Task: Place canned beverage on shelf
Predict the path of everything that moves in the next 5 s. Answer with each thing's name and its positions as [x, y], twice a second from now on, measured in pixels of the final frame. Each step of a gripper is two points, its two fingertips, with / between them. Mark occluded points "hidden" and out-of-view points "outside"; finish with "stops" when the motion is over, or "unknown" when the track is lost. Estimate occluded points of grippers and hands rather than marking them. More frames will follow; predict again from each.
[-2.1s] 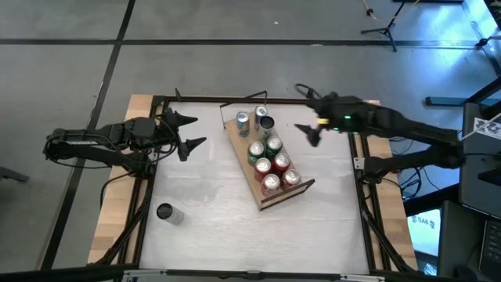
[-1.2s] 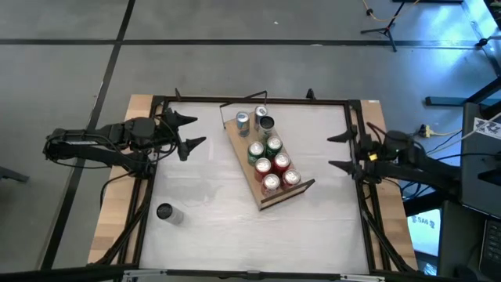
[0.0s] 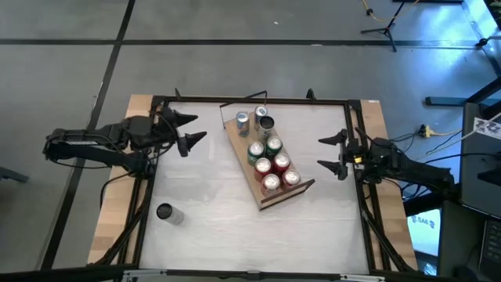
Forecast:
silver can with black top: [170, 214] [170, 214] [170, 214] [170, 214] [170, 214] hidden hidden hidden hidden [196, 170] [200, 159]
robot's left gripper: [198, 117]/[207, 133] [206, 116]/[212, 132] [195, 154]/[205, 168] [170, 184]/[186, 197] [159, 198]/[178, 209] [155, 203]/[172, 218] [159, 204]/[174, 220] [161, 208]/[175, 222] [166, 208]/[174, 218] [185, 185]/[190, 197] [195, 152]/[196, 164]

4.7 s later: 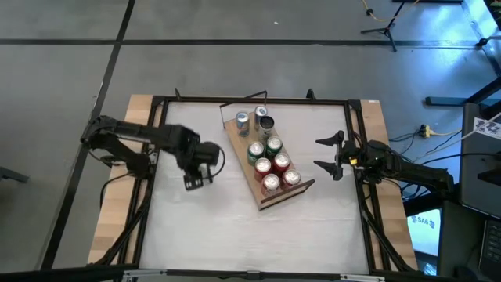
silver can with black top: [196, 170] [201, 155] stops
robot's left gripper: [191, 168]/[194, 180] [196, 149]/[196, 160] [198, 149]/[195, 161] [200, 150]/[197, 164] [202, 149]/[198, 166] [202, 147]/[198, 167] [196, 147]/[193, 167] [193, 144]/[191, 164] [195, 136]/[198, 157] [190, 140]/[193, 160] [194, 146]/[195, 164]

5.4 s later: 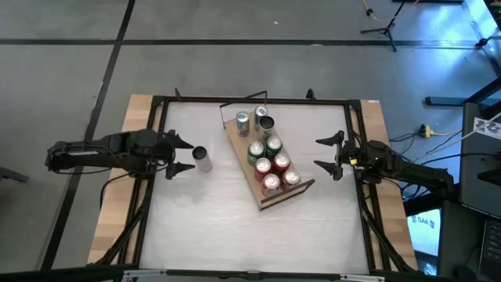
silver can with black top: [202, 159] [202, 159] [204, 160] [204, 159] [204, 159] [204, 159] [204, 159] [205, 159] [208, 155] [222, 141] [238, 136]
robot's left gripper: [195, 148]/[196, 166] [196, 152]/[198, 169] [201, 154]/[203, 170] [202, 152]/[204, 169] [206, 152]/[209, 168] [208, 152]/[211, 169] [208, 152]/[211, 168] [209, 154]/[211, 166] [211, 151]/[213, 161] [224, 134]/[227, 145] [241, 129]/[246, 139]

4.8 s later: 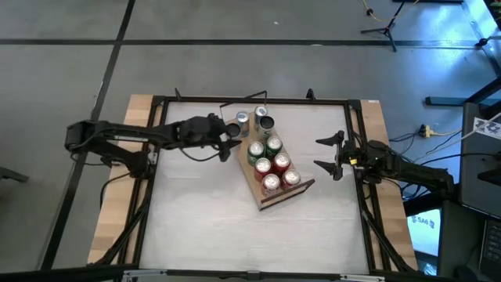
silver can with black top: [235, 136] [243, 136] stops
robot's left gripper: [235, 130]/[239, 141] [245, 129]/[250, 139] [248, 130]/[253, 139] [247, 128]/[254, 139] [247, 128]/[254, 139] [248, 128]/[255, 140] [247, 127]/[255, 142] [246, 127]/[255, 142] [241, 127]/[249, 143] [230, 125]/[237, 142] [210, 124]/[212, 145]

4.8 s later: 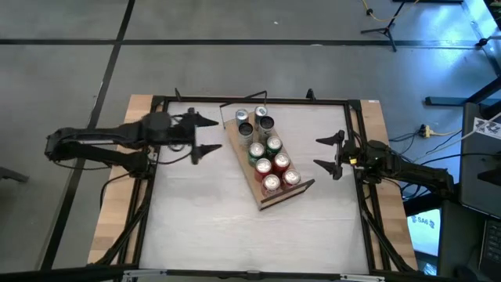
robot's left gripper: [222, 124]/[225, 144] [190, 124]/[190, 147] [178, 131]/[176, 153] [185, 139]/[182, 160] [190, 147]/[188, 161] [195, 153]/[194, 159] [198, 158]/[197, 160] stops

